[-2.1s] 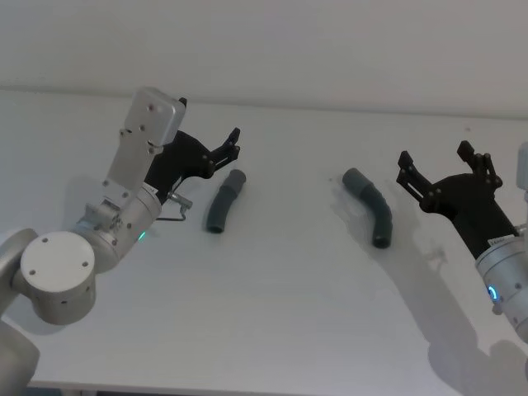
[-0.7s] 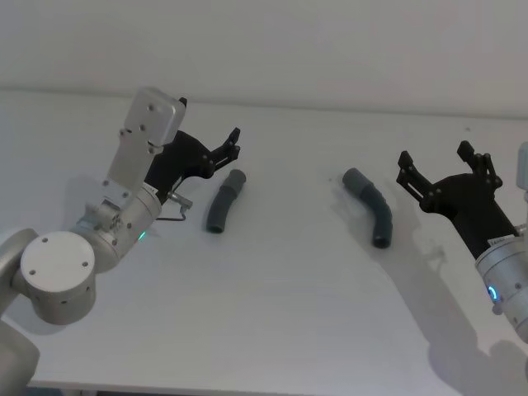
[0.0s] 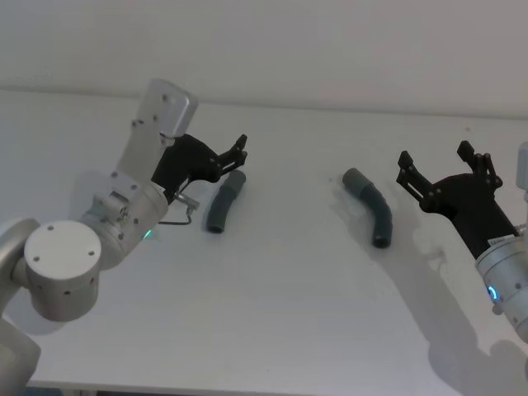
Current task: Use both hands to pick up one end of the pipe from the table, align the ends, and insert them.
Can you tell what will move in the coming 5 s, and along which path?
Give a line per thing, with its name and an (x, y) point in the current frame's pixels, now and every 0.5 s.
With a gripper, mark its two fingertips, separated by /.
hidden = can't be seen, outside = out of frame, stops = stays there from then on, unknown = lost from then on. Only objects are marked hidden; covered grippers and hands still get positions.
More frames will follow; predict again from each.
robot's left gripper: (193, 109)/(243, 140) (190, 125)/(239, 155) (187, 145)/(234, 173) (190, 159)/(236, 185) (195, 166)/(240, 191) (200, 169)/(244, 193) (204, 171)/(248, 194) (209, 173)/(250, 195) (220, 179)/(242, 190) stops
robot's right gripper: (403, 154)/(461, 142) (403, 154)/(461, 142) (403, 154)/(461, 142) (403, 154)/(461, 142) (403, 154)/(461, 142) (403, 154)/(461, 142) (403, 154)/(461, 142) (403, 154)/(461, 142) (403, 154)/(461, 142) (402, 155)/(459, 143) (368, 163)/(423, 146)

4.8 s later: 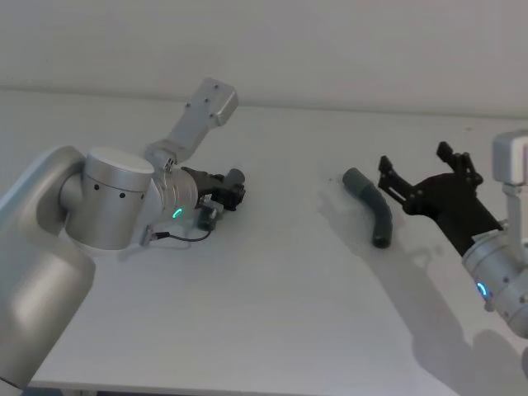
gray hose with white connector: (223, 195) (223, 195) (223, 195) (223, 195) (223, 195) (223, 195) (223, 195) (223, 195) (223, 195) (224, 189) (228, 175)
gray hose with wide socket: (373, 204) (373, 204) (373, 204) (373, 204) (373, 204) (373, 204) (373, 204) (373, 204) (372, 204) (370, 199) (370, 183)
robot's left gripper: (223, 181)/(239, 189) (223, 181)/(239, 189) (223, 181)/(239, 189) (223, 181)/(239, 189) (223, 181)/(239, 189) (223, 181)/(239, 189) (223, 181)/(239, 189) (223, 181)/(239, 189) (223, 181)/(239, 189) (223, 181)/(239, 189) (228, 169)/(244, 178)
robot's right gripper: (382, 160)/(439, 144) (355, 168)/(410, 151) (353, 179)/(406, 165) (351, 191)/(402, 173) (350, 203)/(397, 183) (346, 209)/(392, 189) (345, 212)/(391, 192) (346, 210)/(389, 193) (355, 205)/(378, 197) (363, 203)/(372, 200) (363, 188)/(372, 185)

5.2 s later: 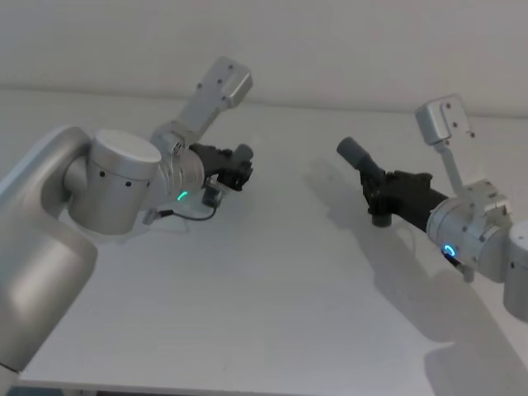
gray hose with white connector: (229, 170) (234, 150) (230, 148) (228, 150) (230, 157) (231, 171) (232, 177) (239, 176) (246, 175) (251, 177) (256, 178)
gray hose with wide socket: (370, 177) (370, 153) (371, 153) (376, 173) (383, 197) (391, 207) (394, 208) (393, 205) (391, 203) (389, 207) (387, 210)
robot's left gripper: (231, 157)/(246, 167) (242, 134)/(255, 147) (242, 133)/(252, 150) (243, 136)/(248, 156) (250, 143)/(253, 164) (251, 161)/(252, 183) (252, 167)/(252, 189) (263, 165)/(262, 187) (268, 165)/(267, 187) (275, 167)/(273, 189) (279, 168)/(278, 191)
robot's right gripper: (363, 176)/(372, 172) (362, 150)/(371, 145) (361, 153)/(368, 145) (362, 173)/(368, 163) (374, 204)/(377, 193) (384, 212)/(386, 200) (388, 214)/(389, 202) (385, 208)/(388, 197) (383, 209)/(386, 198) (381, 215)/(384, 204) (380, 215)/(382, 204)

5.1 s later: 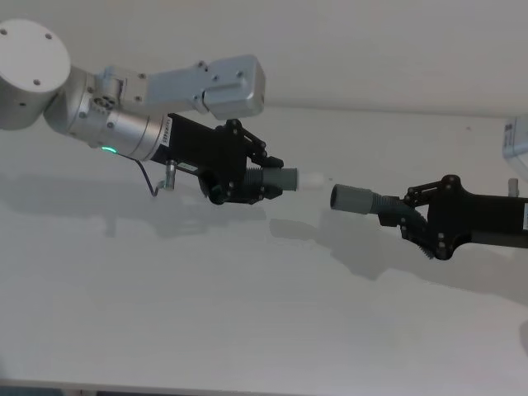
gray hose with white connector: (257, 178) (259, 180) (259, 180) (260, 180) (261, 182) (262, 185) (264, 191) (266, 195) (261, 197) (253, 204) (250, 205)
gray hose with wide socket: (386, 210) (384, 210) (379, 209) (376, 206) (375, 203) (375, 201) (373, 199) (370, 199) (369, 201) (368, 203) (367, 209)
robot's left gripper: (280, 169)/(278, 191) (281, 171)/(279, 194) (281, 172)/(279, 194) (281, 173)/(279, 195) (282, 172)/(280, 194) (285, 177)/(282, 198) (288, 181)/(286, 203) (288, 183)/(285, 205) (281, 187)/(278, 208) (273, 196)/(269, 217) (270, 198)/(265, 218)
robot's right gripper: (379, 215)/(382, 204) (376, 215)/(379, 204) (371, 215)/(374, 204) (368, 212)/(371, 201) (366, 206)/(369, 196) (365, 203)/(367, 193) (361, 201)/(364, 191) (359, 205)/(362, 194) (361, 208)/(363, 197) (362, 208)/(364, 197) (361, 215)/(363, 204)

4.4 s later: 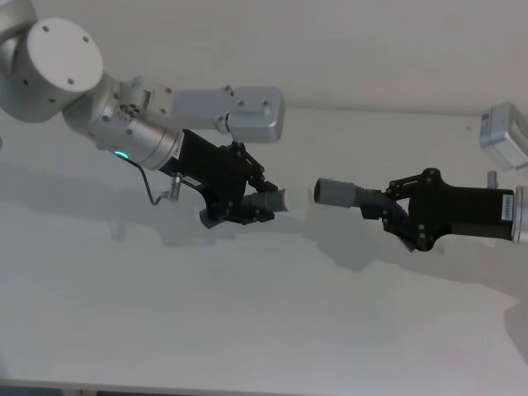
gray hose with wide socket: (369, 202) (367, 208) (365, 213) (363, 212) (362, 211) (362, 211) (362, 210) (360, 211) stops
robot's left gripper: (274, 194)/(270, 215) (270, 198)/(266, 218) (268, 197)/(263, 218) (267, 199)/(262, 219) (267, 198)/(262, 218) (270, 197)/(266, 217) (272, 200)/(268, 220) (273, 201)/(269, 221) stops
robot's right gripper: (362, 208)/(364, 197) (361, 213)/(363, 202) (361, 220)/(362, 208) (359, 218)/(360, 206) (359, 218)/(360, 206) (359, 219)/(360, 207) (359, 216)/(361, 205) (357, 218)/(359, 206) stops

